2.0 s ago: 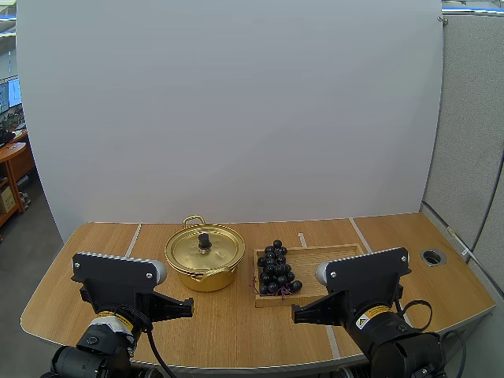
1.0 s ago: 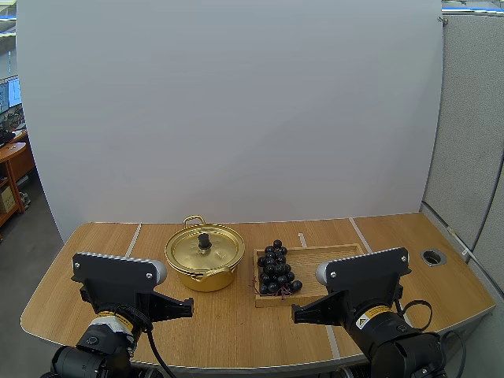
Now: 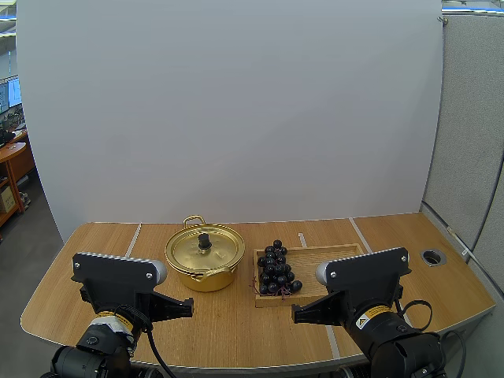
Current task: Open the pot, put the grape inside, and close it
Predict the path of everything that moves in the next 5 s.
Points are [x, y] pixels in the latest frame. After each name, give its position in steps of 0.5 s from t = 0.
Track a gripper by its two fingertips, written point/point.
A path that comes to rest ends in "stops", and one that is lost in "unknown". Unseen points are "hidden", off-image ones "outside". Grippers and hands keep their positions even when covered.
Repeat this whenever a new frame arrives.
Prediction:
left gripper: [143, 288]/[148, 288] [139, 281]/[144, 281] [126, 258]/[131, 258] [112, 231]/[118, 231] [99, 187]/[105, 187] [85, 143]/[91, 143] [131, 143]/[136, 143] [139, 171]/[154, 170] [117, 184]/[166, 188] [106, 192]/[169, 206] [129, 183]/[178, 199]
right gripper: [335, 294]/[340, 293] [338, 287]/[343, 286] [347, 266]/[353, 265] [356, 241]/[361, 240] [362, 199]/[368, 199] [369, 156]/[375, 157] [337, 178]/[343, 178] [320, 221]/[333, 220] [306, 225]/[337, 223] [298, 228]/[340, 225] [298, 228]/[340, 225]

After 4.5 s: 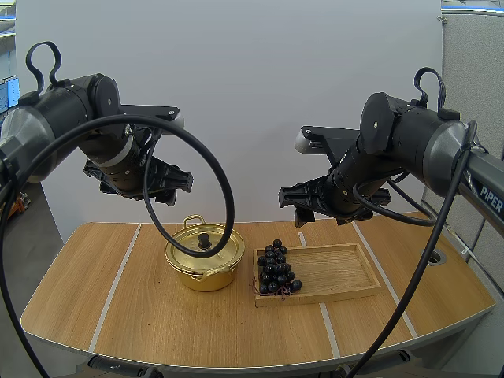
gold pot lid with black knob: [205, 247] [205, 247] [205, 247] [205, 247] [205, 247] [204, 248] [203, 248] [193, 235] [187, 149] [166, 45] [145, 13]
left gripper: [106, 192]/[169, 206] [129, 183]/[178, 199] [167, 190]/[202, 208] [180, 209]/[210, 224] [191, 226]/[217, 238] [196, 233]/[213, 241] [202, 239]/[209, 244] [193, 228]/[201, 233] [185, 142]/[194, 146] [167, 45]/[176, 50] outside

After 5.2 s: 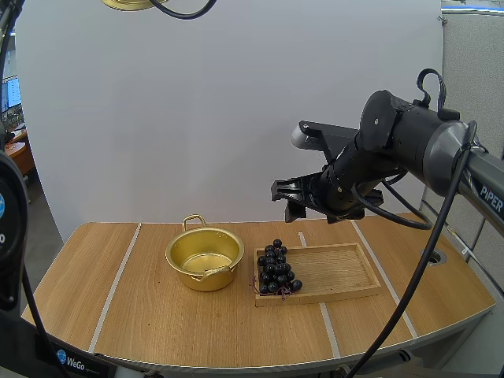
bunch of dark grapes: [276, 271] [276, 271] [276, 271] [276, 271] [277, 272] [277, 272] [276, 263] [269, 238] [249, 221] [219, 238] [206, 255]
right gripper: [287, 222]/[330, 224] [275, 246]/[312, 246] [261, 251]/[296, 250] [263, 267]/[296, 266] [264, 273]/[296, 272] [266, 274]/[291, 273] [268, 267]/[284, 266] [262, 242]/[277, 241] [242, 224]/[257, 224] [212, 240]/[226, 238] [200, 255]/[215, 253]

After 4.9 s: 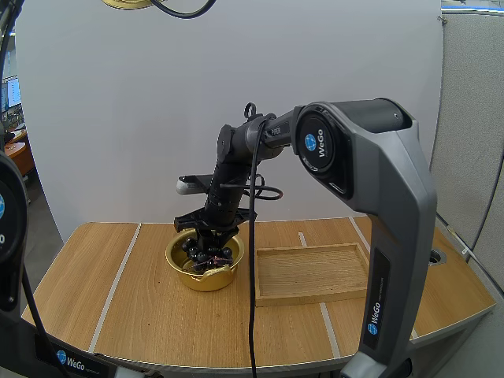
right gripper: [200, 254]/[214, 252] [202, 259]/[217, 256] [201, 259]/[219, 255] [191, 260]/[224, 253] [191, 228]/[221, 219] [204, 200]/[240, 188] [230, 209]/[251, 201] [262, 226]/[278, 225] [296, 221]/[312, 221] [305, 267]/[321, 265] [313, 261]/[328, 263]

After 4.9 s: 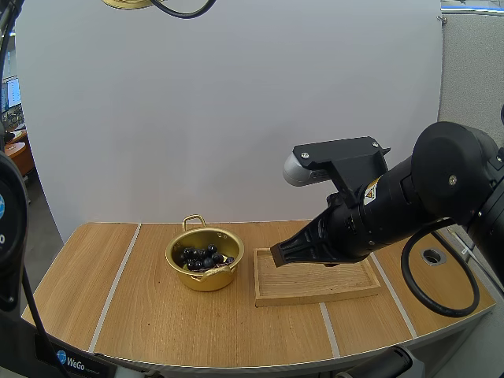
gold pot lid with black knob: [137, 0] [148, 21] [166, 64] [187, 134] [197, 193] [205, 219] [210, 233] stops
left gripper: outside outside [162, 55]/[172, 59] [185, 124]/[194, 129] [196, 184]/[204, 188] [203, 210]/[211, 215] [207, 225]/[217, 230] [201, 226]/[219, 235] [195, 227]/[220, 240] [187, 192]/[216, 207] [167, 120]/[202, 138]

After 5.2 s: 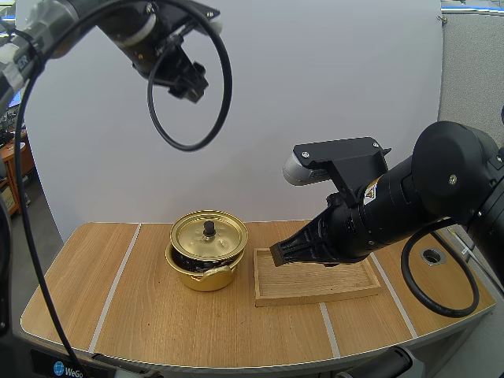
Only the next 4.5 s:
gold pot lid with black knob: [209, 235] [209, 235] [209, 235] [209, 235] [209, 235] [209, 235] [209, 236] [207, 232] [205, 218] [203, 229]
left gripper: [156, 84]/[194, 102] [155, 76]/[194, 94] [173, 105]/[207, 122] [185, 156]/[214, 172] [192, 202]/[218, 217] [194, 214]/[220, 228] [197, 223]/[219, 234] [205, 224]/[213, 229] [203, 209]/[211, 214] [201, 219]/[209, 224]

